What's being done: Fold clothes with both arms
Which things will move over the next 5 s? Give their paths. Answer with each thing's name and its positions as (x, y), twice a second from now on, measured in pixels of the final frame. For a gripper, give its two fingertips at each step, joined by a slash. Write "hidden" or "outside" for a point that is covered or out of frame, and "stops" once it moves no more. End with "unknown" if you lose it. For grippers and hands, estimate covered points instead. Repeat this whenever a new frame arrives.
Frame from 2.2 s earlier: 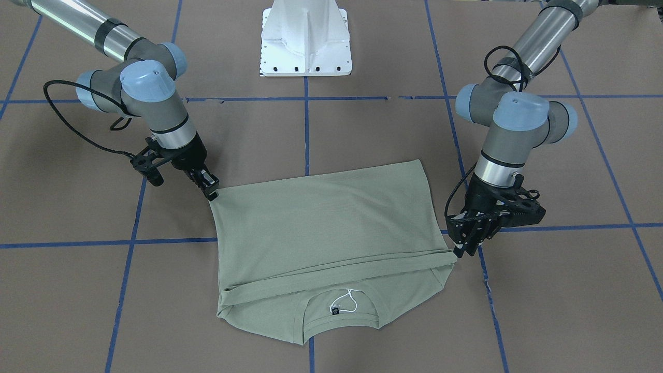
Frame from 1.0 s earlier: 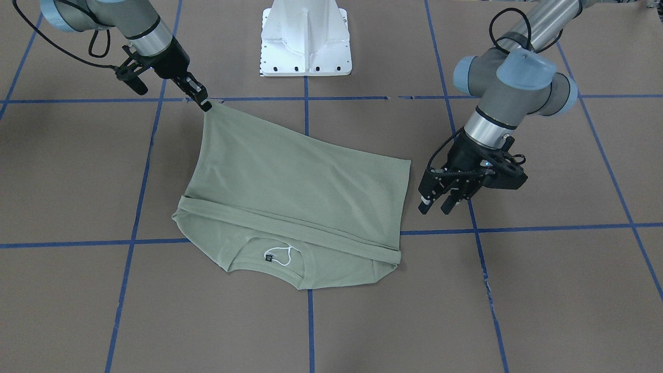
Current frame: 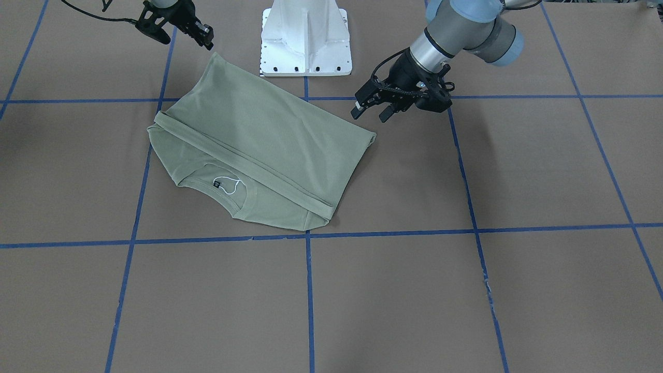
sage green T-shirt: (259, 150) (259, 150) (259, 150) (259, 150) (259, 150) (259, 150) (266, 157) (296, 187) (326, 217) (331, 223) (331, 223)
robot's left gripper: (380, 122)/(354, 118) (378, 118)/(353, 121) (374, 118)/(351, 123) (376, 131)/(357, 136) (378, 137)/(360, 141) (370, 139)/(368, 139) (387, 155)/(386, 156) (422, 227)/(421, 227) (411, 304)/(410, 304) (407, 312)/(403, 313) (425, 256)/(406, 257)
robot's right gripper: (211, 49)/(205, 46) (214, 61)/(194, 51) (191, 89)/(173, 77) (184, 100)/(167, 87) (191, 107)/(174, 94) (194, 110)/(177, 97) (195, 110)/(178, 97) (193, 113)/(176, 100) (199, 118)/(182, 105) (226, 128)/(207, 113) (264, 141)/(236, 130)

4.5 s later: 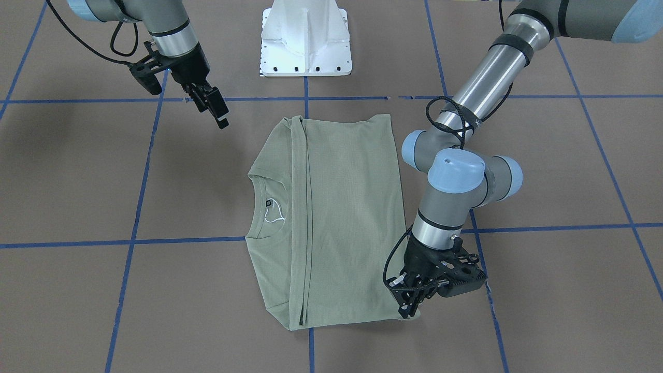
robot's left gripper: (407, 314)/(404, 315) (424, 260)/(405, 261) (434, 237)/(416, 237) (442, 235)/(424, 235) (443, 234)/(424, 234) (442, 234)/(424, 234) (442, 233)/(423, 234) (441, 232)/(422, 233) (437, 227)/(419, 227) (439, 222)/(421, 221) (440, 220)/(422, 219)
robot's right gripper: (224, 127)/(205, 112) (262, 141)/(235, 129) (288, 131)/(252, 127) (305, 126)/(270, 129) (307, 126)/(274, 131) (308, 130)/(277, 135) (306, 131)/(274, 137) (295, 132)/(263, 137) (249, 120)/(216, 125) (272, 128)/(238, 134) (308, 145)/(275, 153)

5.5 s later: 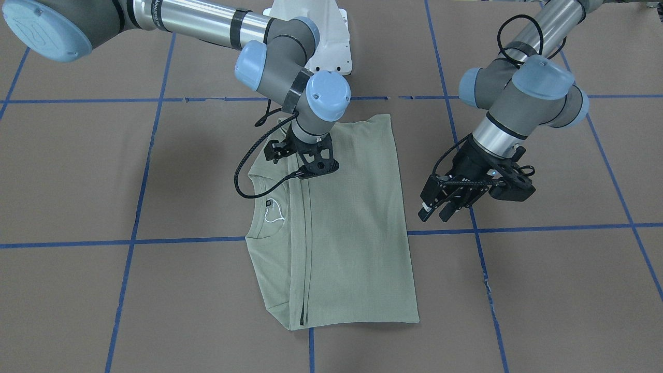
robot's left gripper: (441, 220)/(421, 219) (441, 220)/(422, 220) (441, 220)/(422, 220) (441, 219)/(421, 218) (438, 213)/(418, 212) (440, 211)/(419, 210) stops
robot's right gripper: (308, 153)/(276, 160) (302, 155)/(270, 161) (295, 156)/(263, 161) (245, 149)/(211, 155) (240, 147)/(204, 153) (286, 182)/(250, 190) (300, 207)/(264, 214) (276, 227)/(239, 235) (266, 226)/(225, 234) (284, 182)/(245, 179) (292, 141)/(262, 128)

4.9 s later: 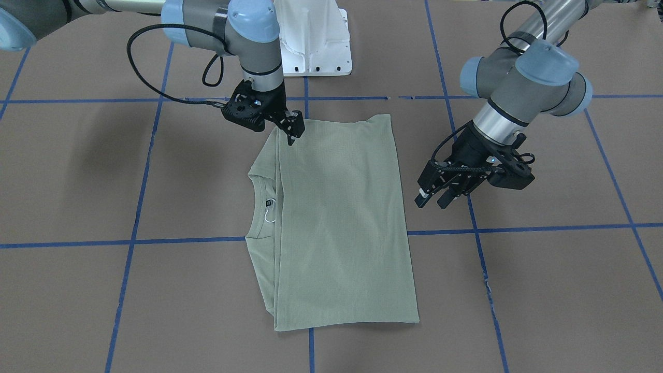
sage green T-shirt: (331, 223) (331, 223) (331, 223) (331, 223) (331, 223) (329, 220) (324, 214) (321, 211) stops
robot's left gripper: (439, 207)/(418, 206) (439, 207)/(418, 206) (439, 207)/(418, 205) (439, 207)/(418, 205) (439, 207)/(418, 205) (439, 207)/(418, 205) (429, 189)/(410, 190) (392, 133)/(374, 136) (379, 106)/(363, 112) (373, 106)/(359, 112) (369, 102)/(357, 107)
robot's right gripper: (290, 144)/(258, 132) (288, 139)/(266, 124) (286, 142)/(268, 128) (286, 141)/(273, 130) (286, 137)/(276, 128) (282, 129)/(281, 128) (270, 123)/(269, 122) (262, 117)/(261, 116) stops

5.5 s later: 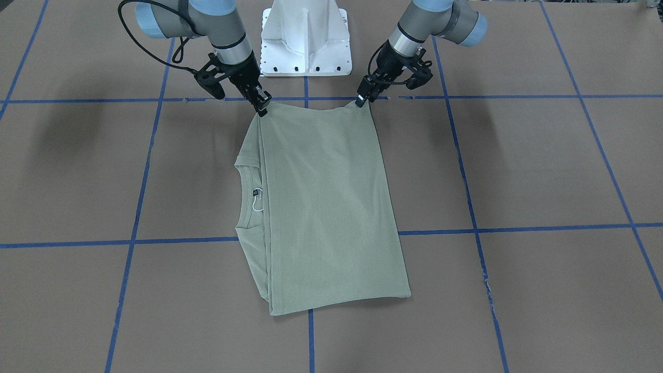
sage green T-shirt: (319, 208) (319, 203) (318, 198) (314, 184) (309, 166) (307, 163) (309, 178) (310, 185) (311, 192) stops
robot's left gripper: (367, 102)/(358, 106) (361, 103)/(360, 103) (364, 85)/(364, 85) (356, 59)/(356, 59) (355, 45)/(354, 45) (358, 72)/(358, 72) (371, 122)/(370, 122) (377, 157)/(377, 157) (385, 186)/(384, 187) (412, 229)/(402, 232) (421, 228)/(409, 230)
robot's right gripper: (263, 115)/(262, 114) (263, 115)/(262, 114) (265, 104)/(264, 104) (255, 75)/(254, 74) (250, 59)/(249, 59) (257, 103)/(256, 102) (257, 153)/(256, 152) (258, 192)/(257, 191) (259, 213)/(258, 212) (255, 251)/(243, 242) (209, 269)/(181, 251)

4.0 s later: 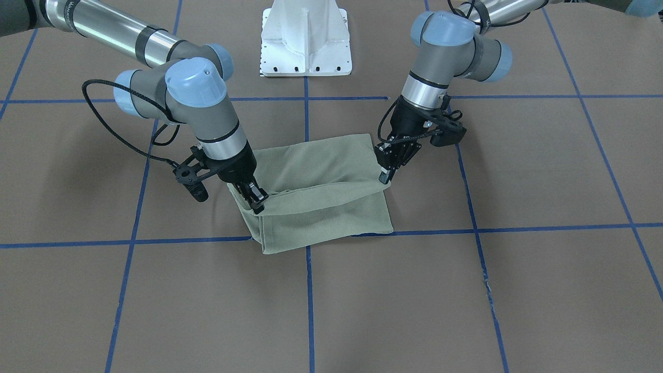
robot's left gripper: (386, 190)/(385, 190) (413, 230)/(403, 233) (423, 228)/(411, 230) (502, 232)/(486, 229) (620, 225)/(598, 218) outside outside outside outside outside outside
robot's right gripper: (259, 215)/(257, 214) (254, 254)/(240, 243) (204, 269)/(176, 251) (94, 268)/(58, 257) outside outside outside outside outside outside outside

